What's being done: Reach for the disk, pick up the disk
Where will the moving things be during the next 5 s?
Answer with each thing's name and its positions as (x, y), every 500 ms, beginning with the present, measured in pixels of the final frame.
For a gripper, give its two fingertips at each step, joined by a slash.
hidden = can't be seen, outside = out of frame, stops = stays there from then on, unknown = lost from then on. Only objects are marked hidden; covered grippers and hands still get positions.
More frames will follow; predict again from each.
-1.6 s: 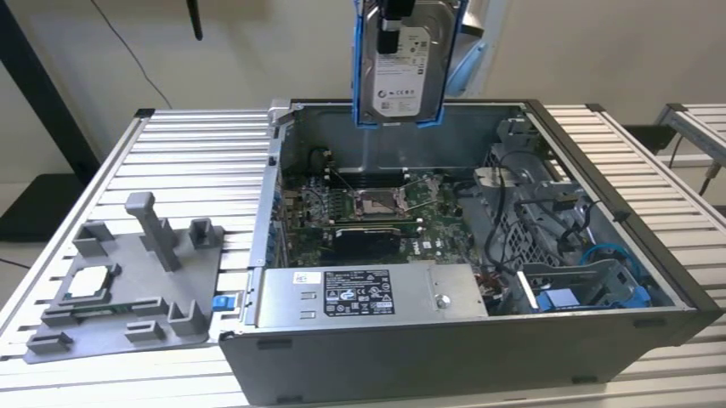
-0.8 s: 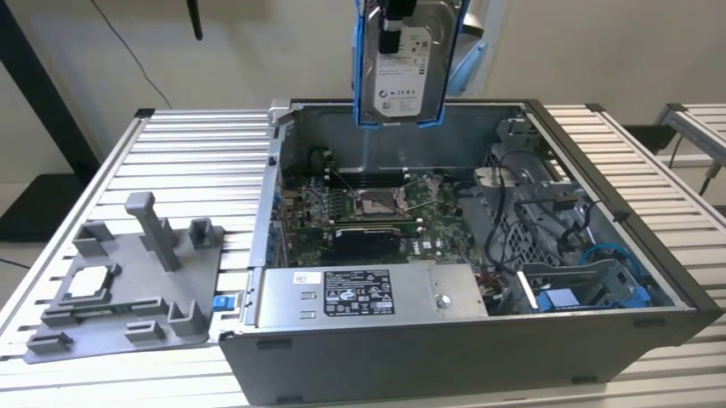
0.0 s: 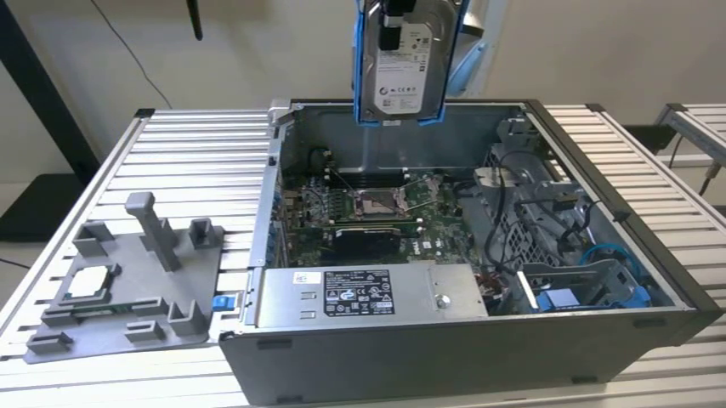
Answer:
hard disk in blue caddy: (405, 52) (405, 52) (407, 52) (413, 51) (421, 51) (437, 50) (443, 50) (449, 50) (455, 50) (461, 50) (469, 50)
gripper: (388, 44)/(388, 44) (388, 44)/(388, 44) (388, 43)/(388, 43) (392, 43)/(392, 43) (402, 43)/(402, 43) (418, 43)/(418, 43) (426, 42)/(426, 42) (432, 42)/(432, 42) (437, 42)/(437, 42) (442, 42)/(442, 42) (449, 42)/(449, 42)

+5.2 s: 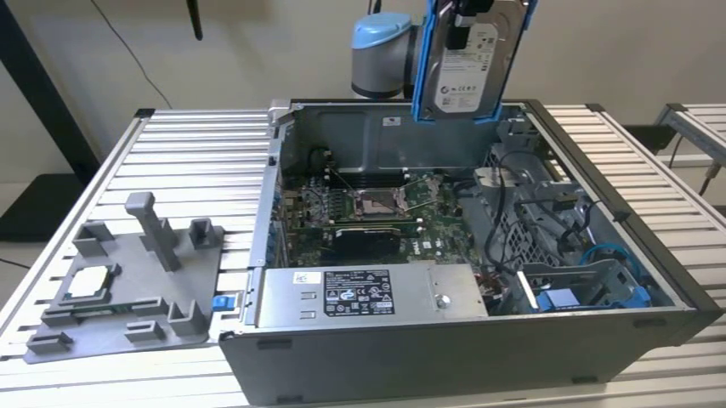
hard disk in blue caddy: (472, 50) (486, 50) (502, 50) (514, 50) (527, 50) (537, 50) (538, 50) (539, 50) (539, 50) (542, 52) (546, 55)
gripper: (453, 42)/(453, 42) (466, 42)/(466, 42) (482, 41)/(482, 41) (496, 41)/(496, 41) (509, 41)/(509, 41) (518, 41)/(518, 41) (521, 41)/(521, 41) (521, 41)/(521, 41) (521, 41)/(521, 41) (523, 42)/(523, 42) (527, 46)/(527, 46)

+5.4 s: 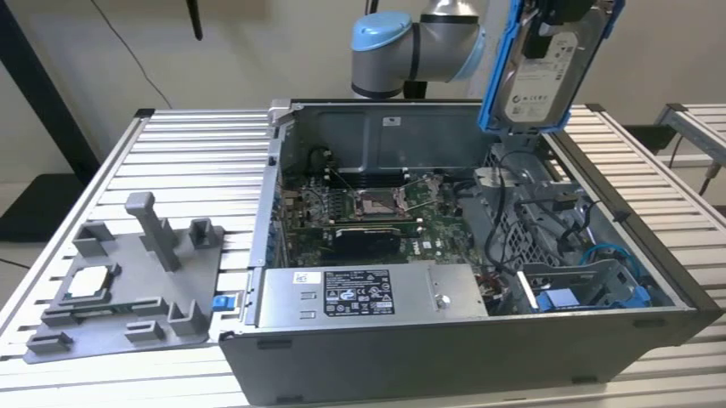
hard disk in blue caddy: (550, 58) (556, 43) (561, 32) (566, 31) (571, 35) (580, 41) (589, 47) (598, 53) (606, 60) (613, 65) (619, 69)
gripper: (530, 49)/(530, 49) (535, 38)/(535, 38) (541, 20)/(541, 20) (545, 17)/(545, 17) (551, 20)/(551, 20) (558, 26)/(558, 26) (567, 32)/(567, 32) (576, 38)/(576, 38) (584, 45)/(584, 45) (592, 50)/(592, 50) (597, 54)/(597, 54)

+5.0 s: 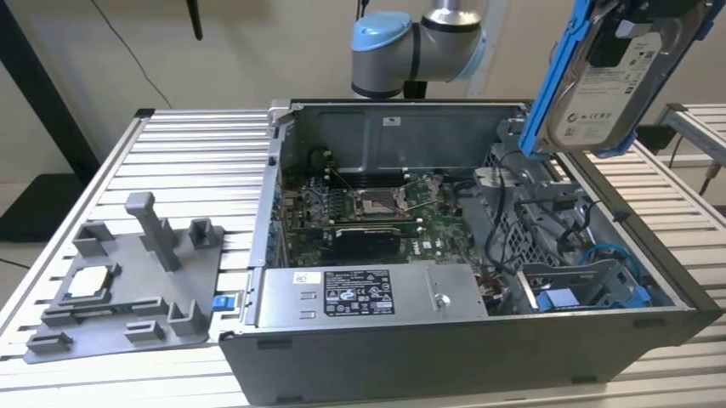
hard disk in blue caddy: (619, 69) (624, 73) (628, 76) (633, 80) (638, 83) (642, 86) (647, 91) (650, 96) (654, 101) (655, 108) (653, 118)
gripper: (597, 54)/(597, 54) (601, 57)/(601, 57) (606, 61)/(606, 61) (611, 65)/(611, 65) (616, 68)/(616, 68) (621, 72)/(621, 72) (625, 76)/(625, 76) (628, 79)/(628, 79) (630, 82)/(630, 82) (637, 91)/(637, 91) (641, 103)/(641, 103)

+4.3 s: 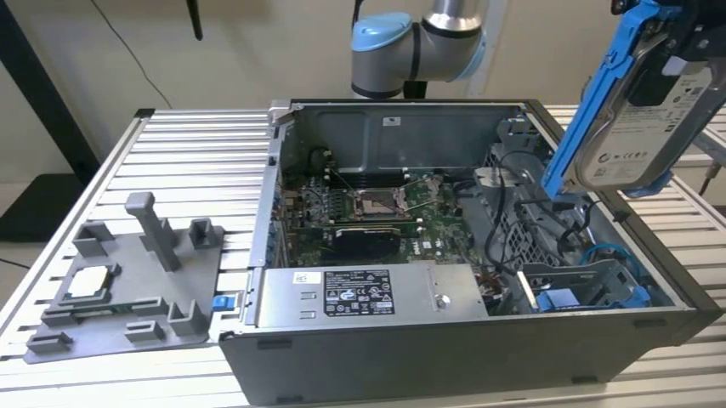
hard disk in blue caddy: (656, 104) (654, 114) (653, 124) (651, 134) (648, 144) (644, 154) (640, 164) (636, 171) (633, 177) (629, 182) (628, 188)
gripper: (634, 86)/(634, 86) (641, 98)/(641, 98) (641, 110)/(641, 110) (640, 120)/(640, 120) (637, 132)/(637, 132) (634, 141)/(634, 141) (631, 149)/(631, 149) (627, 156)/(627, 156) (623, 162)/(623, 162) (620, 167)/(620, 167) (620, 174)/(620, 174)

